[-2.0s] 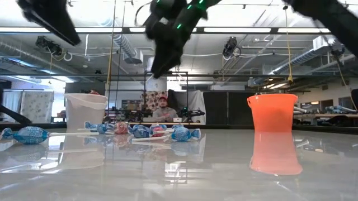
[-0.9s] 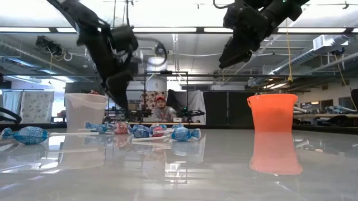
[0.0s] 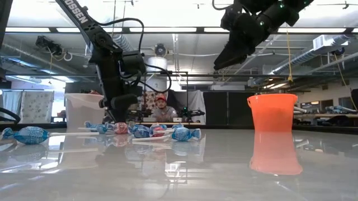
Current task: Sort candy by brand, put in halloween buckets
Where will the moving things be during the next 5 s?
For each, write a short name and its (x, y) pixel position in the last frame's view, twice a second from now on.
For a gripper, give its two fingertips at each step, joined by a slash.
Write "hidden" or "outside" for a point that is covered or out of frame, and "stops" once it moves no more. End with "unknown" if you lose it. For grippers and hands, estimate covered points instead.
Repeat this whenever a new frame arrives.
green wrapped lollipop: (130, 125) (131, 103) (50, 36) hidden hidden hidden hidden hidden hidden hidden hidden
robot's left gripper: (123, 129)/(124, 129) (124, 102)/(124, 102) (58, 41)/(58, 40) outside outside outside (75, 5)/outside (125, 45)/(121, 39) (142, 74)/(143, 70) (148, 86)/(152, 84) (151, 94)/(153, 91)
robot's right gripper: (216, 63)/(215, 68) (221, 94)/(221, 98) (228, 108)/(229, 113) (220, 94)/(221, 101) (222, 97)/(223, 104) (208, 99)/(212, 102) (200, 99)/(205, 103) (191, 127)/(195, 127) (180, 118)/(180, 115) (183, 120)/(180, 114) (169, 119)/(168, 114)

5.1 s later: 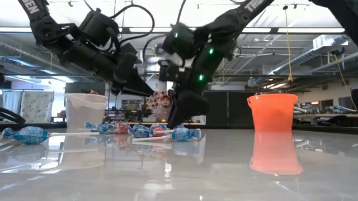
blue wrapped lollipop: (178, 128) (179, 128) (178, 128) (177, 128) (172, 122) (163, 112) (158, 110) (153, 104) (144, 77) hidden hidden
robot's left gripper: (150, 95)/(153, 92) (149, 96)/(151, 95) (146, 99)/(149, 98) (141, 108)/(144, 106) (143, 108)/(145, 106) (142, 109)/(143, 107) (137, 114)/(137, 114) (139, 112)/(139, 112) (127, 83)/(127, 83) (44, 29)/(44, 29) outside
robot's right gripper: (170, 126)/(169, 121) (169, 133)/(167, 127) (178, 129)/(177, 126) (176, 132)/(175, 132) (170, 126)/(171, 125) (159, 113)/(160, 111) (155, 110)/(155, 108) (155, 111)/(155, 108) (170, 121)/(170, 117) (181, 126)/(179, 126) (192, 132)/(190, 132)

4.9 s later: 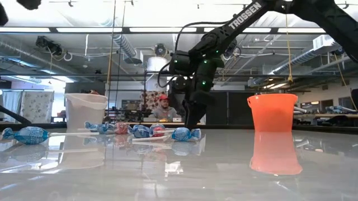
red wrapped lollipop: (121, 128) (121, 128) (121, 128) (121, 128) (121, 128) (121, 129) (119, 129) (118, 129) (116, 129) (114, 129) (81, 92)
blue wrapped lollipop: (102, 128) (102, 128) (102, 128) (102, 128) (102, 128) (93, 129) (78, 129) (72, 129) stops
blue wrapped lollipop: (94, 127) (94, 127) (94, 127) (94, 127) (94, 127) (82, 127) (63, 128) (55, 128) stops
blue wrapped lollipop: (109, 127) (109, 127) (109, 127) (109, 127) (109, 127) (99, 127) (83, 128) (77, 128) stops
robot's left gripper: outside outside (58, 32)/(56, 25) (111, 77)/(110, 75) (132, 101)/(135, 95) (124, 127)/(129, 127) (122, 130)/(125, 131) (123, 130)/(125, 130) (120, 132)/(121, 132) (121, 131)/(123, 131) (124, 94)/(125, 91)
robot's right gripper: (188, 131)/(186, 131) (192, 130)/(191, 131) (187, 105)/(187, 107) (195, 88)/(196, 91) (196, 90)/(199, 92) (195, 87)/(198, 89) stops

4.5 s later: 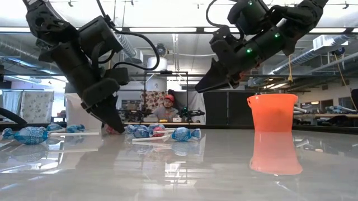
red wrapped lollipop: (114, 129) (81, 92) (49, 55) (7, 18) hidden hidden hidden hidden hidden hidden hidden
blue wrapped lollipop: (55, 128) (55, 128) (55, 128) (55, 128) (55, 128) (55, 128) (55, 128) (55, 128) (55, 128) (55, 128) (62, 120)
robot's left gripper: (121, 131)/(123, 131) (124, 94)/(125, 91) (76, 69)/(73, 63) outside outside outside (61, 32)/(57, 22) (68, 94)/(66, 93) (60, 129)/(60, 128) (53, 137)/(53, 138) (62, 129)/(62, 129)
robot's right gripper: (196, 89)/(198, 91) (196, 87)/(198, 89) (193, 79)/(195, 81) (191, 73)/(193, 77) (191, 73)/(193, 76) (191, 72)/(193, 76) (191, 72)/(194, 76) (191, 72)/(194, 75) (192, 73)/(194, 76) stops

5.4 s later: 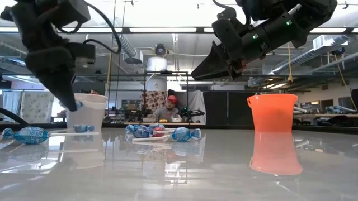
blue wrapped lollipop: (78, 129) (78, 129) (78, 129) (78, 129) (78, 129) (78, 129) (78, 129) (78, 129) (78, 129) (72, 129) (67, 129)
blue wrapped lollipop: (72, 104) (35, 63) hidden hidden hidden hidden hidden hidden hidden hidden hidden
robot's left gripper: (74, 110)/(74, 110) (36, 70)/(33, 66) outside outside outside (9, 27)/(5, 19) (99, 41)/(101, 38) (112, 71)/(113, 72) (105, 108)/(106, 111) (103, 119)/(106, 123) (89, 128)/(88, 133)
robot's right gripper: (193, 75)/(195, 79) (192, 73)/(195, 77) (193, 72)/(195, 76) (193, 71)/(194, 75) (193, 70)/(195, 74) (193, 69)/(195, 73) (193, 68)/(195, 73) (203, 78)/(203, 82) (204, 78)/(204, 82) (204, 78)/(204, 82) (208, 81)/(208, 85)

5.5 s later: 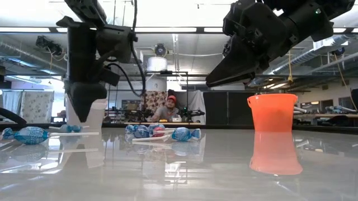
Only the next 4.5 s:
blue wrapped lollipop: (65, 129) (65, 129) (65, 129) (62, 129) (59, 128) (59, 128) (65, 128) (81, 109) (90, 79) (70, 7)
blue wrapped lollipop: (76, 128) (74, 128) (73, 128) (68, 128) (66, 128) (66, 128) (77, 128) stops
robot's left gripper: (79, 114)/(83, 121) (71, 134)/(77, 140) (83, 135)/(85, 136) (81, 104)/(82, 104) (87, 61)/(87, 60) (53, 120)/(48, 124) (63, 133)/(59, 136) (56, 137)/(56, 137) (99, 84)/(99, 84) (51, 11)/(51, 10)
robot's right gripper: (208, 81)/(208, 85) (214, 86)/(213, 89) (215, 88)/(215, 91) (222, 99)/(222, 102) (232, 108)/(233, 112) (230, 106)/(230, 108) (227, 101)/(227, 104) (226, 100)/(225, 102) (221, 98)/(221, 99) (219, 95)/(219, 97)

